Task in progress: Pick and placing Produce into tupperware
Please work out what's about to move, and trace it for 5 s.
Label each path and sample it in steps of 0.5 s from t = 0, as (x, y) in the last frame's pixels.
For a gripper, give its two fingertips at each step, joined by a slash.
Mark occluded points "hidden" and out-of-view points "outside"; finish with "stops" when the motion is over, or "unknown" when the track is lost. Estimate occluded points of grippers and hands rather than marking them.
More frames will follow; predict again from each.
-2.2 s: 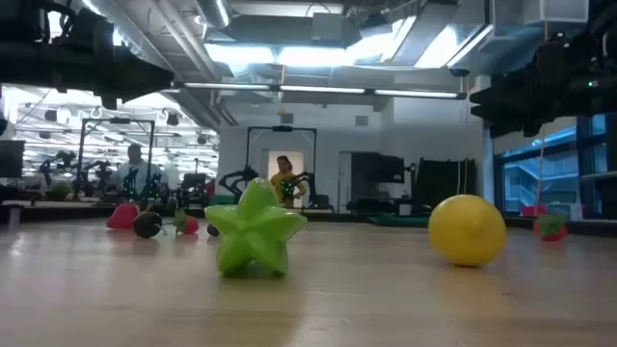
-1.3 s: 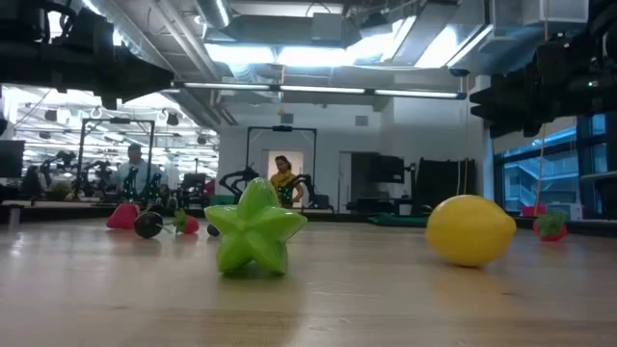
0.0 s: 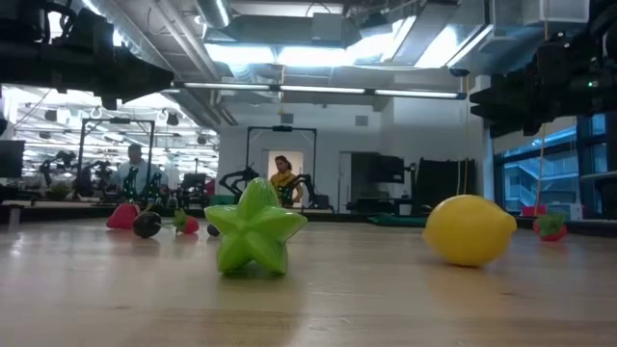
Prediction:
robot's right gripper: (468, 100)/(469, 111) (468, 98)/(469, 110) (470, 88)/(468, 115) (497, 6)/(477, 49) outside/(484, 28) (477, 34)/(479, 70) (499, 118)/(491, 135) (534, 151)/(500, 159) (567, 198)/(514, 190) (574, 211)/(523, 205) (574, 231)/(523, 220)

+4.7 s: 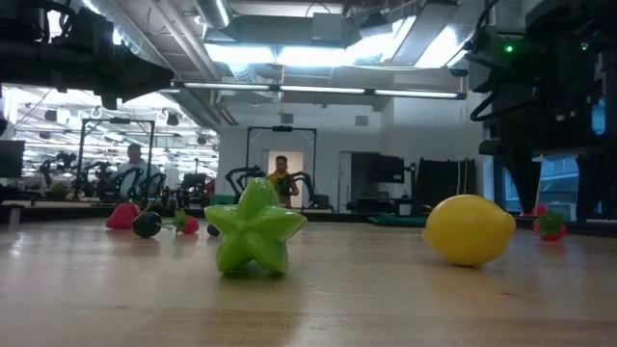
red strawberry with green leaves: (550, 227) (550, 227) (550, 227) (560, 227) (549, 216) (512, 153) (559, 68) (588, 17) hidden hidden hidden
robot's right gripper: (579, 222)/(527, 214) (573, 231)/(522, 220) (588, 249)/(534, 238) (577, 246)/(543, 239) (553, 237)/(527, 231) (492, 157)/(476, 156) (510, 64)/(508, 76) outside outside outside outside

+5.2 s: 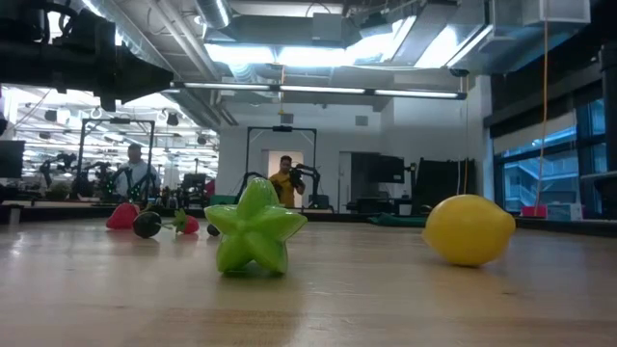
robot's right gripper: outside outside outside outside outside/(421, 57) (416, 101)/(461, 147) (456, 147)/(492, 175) (452, 202)/(490, 219) (453, 246)/(492, 253) (456, 259)/(490, 260) (457, 260)/(481, 260)

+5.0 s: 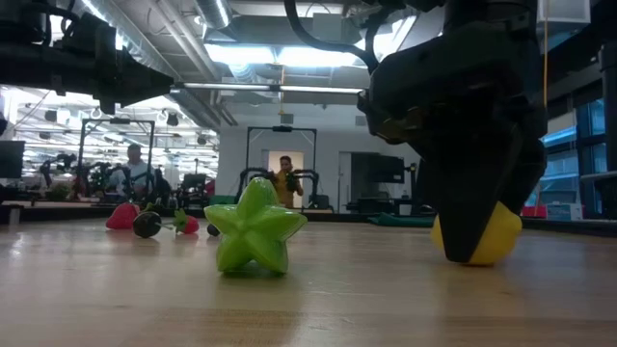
yellow lemon: (476, 230) (476, 230) (491, 191) (453, 50) hidden hidden hidden hidden hidden hidden hidden
robot's right gripper: (457, 260)/(481, 260) (461, 260)/(483, 261) (479, 211)/(490, 216) outside outside outside outside outside outside outside/(513, 31) outside/(464, 8)

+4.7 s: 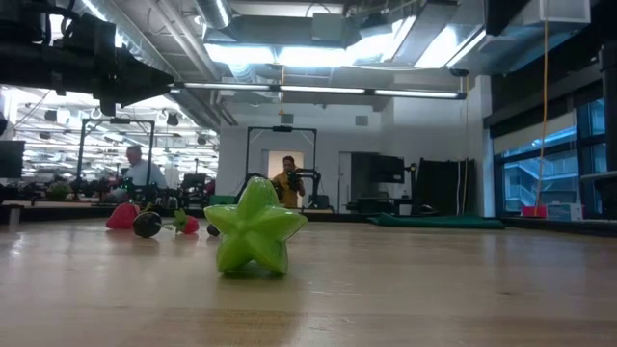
robot's left gripper: (171, 89)/(174, 81) (171, 88)/(174, 80) (172, 87)/(174, 78) (173, 85)/(174, 76) (172, 87)/(174, 74) (171, 81)/(174, 64) (170, 67)/(172, 47) (182, 78)/(185, 64) (202, 85)/(204, 75) (246, 103)/(252, 95) (259, 101)/(268, 91)
robot's right gripper: outside/(494, 35) outside/(434, 24) (407, 44)/(405, 70) (402, 99)/(398, 119) (429, 82)/(425, 113) (426, 72)/(421, 104) stops

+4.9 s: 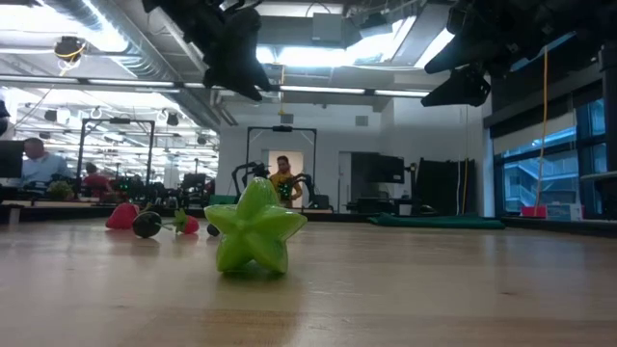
robot's left gripper: (261, 100)/(269, 91) (260, 101)/(272, 85) (250, 149)/(271, 136) (240, 194)/(267, 187) (236, 221)/(264, 219) (237, 221)/(263, 219) (233, 233)/(256, 232) (235, 233)/(254, 233) (245, 228)/(262, 227) (243, 229)/(258, 228) (239, 230)/(254, 229)

